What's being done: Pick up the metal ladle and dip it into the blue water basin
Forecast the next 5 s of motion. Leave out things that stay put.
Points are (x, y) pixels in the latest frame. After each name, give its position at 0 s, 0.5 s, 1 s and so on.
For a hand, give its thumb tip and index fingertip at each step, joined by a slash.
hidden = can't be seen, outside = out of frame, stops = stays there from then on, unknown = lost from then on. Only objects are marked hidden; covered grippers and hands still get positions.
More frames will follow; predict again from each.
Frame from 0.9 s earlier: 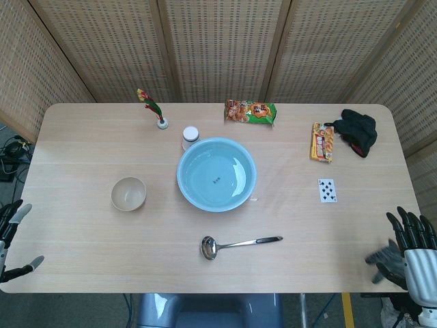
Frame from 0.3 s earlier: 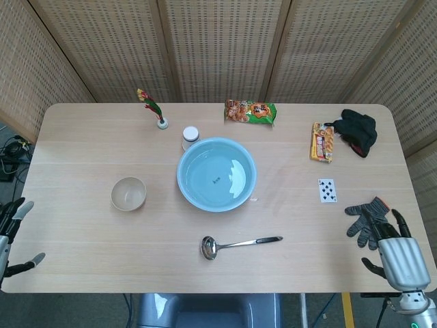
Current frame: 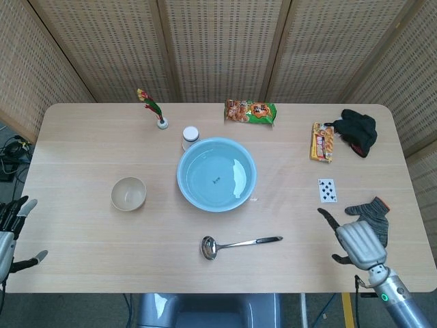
metal ladle with black handle: (241, 245) (241, 245) (241, 245) (241, 245) (241, 245) (244, 248) (249, 245) (254, 239) (245, 226) (239, 199) (240, 174)
left robot hand: (47, 251)/(36, 200) (48, 246)/(37, 196) (47, 245)/(37, 195) (47, 245)/(37, 195) (47, 245)/(38, 195) (48, 245)/(39, 195) (48, 245)/(40, 196) (48, 245)/(39, 195) (46, 243)/(36, 193) (42, 241)/(30, 191) (38, 238)/(25, 189)
right robot hand: (333, 256)/(319, 209) (286, 250)/(276, 227) (266, 247)/(260, 234) (264, 246)/(260, 236) (263, 243)/(261, 238) (265, 243)/(263, 239) (275, 243)/(272, 236) (281, 241)/(279, 234) (276, 229)/(274, 221) (269, 200)/(267, 192) (264, 177)/(263, 170)

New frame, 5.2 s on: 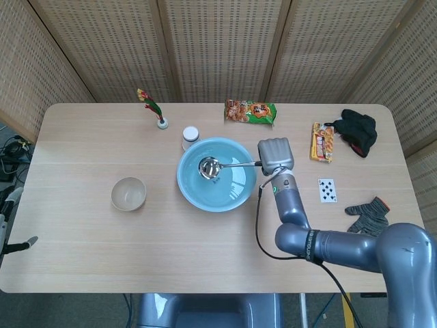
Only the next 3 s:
right robot hand: (263, 169)/(262, 163) (255, 165)/(253, 159) (250, 167)/(248, 160) (251, 171)/(249, 164) (254, 174)/(251, 168) (261, 173)/(259, 166) (262, 169)/(261, 163)

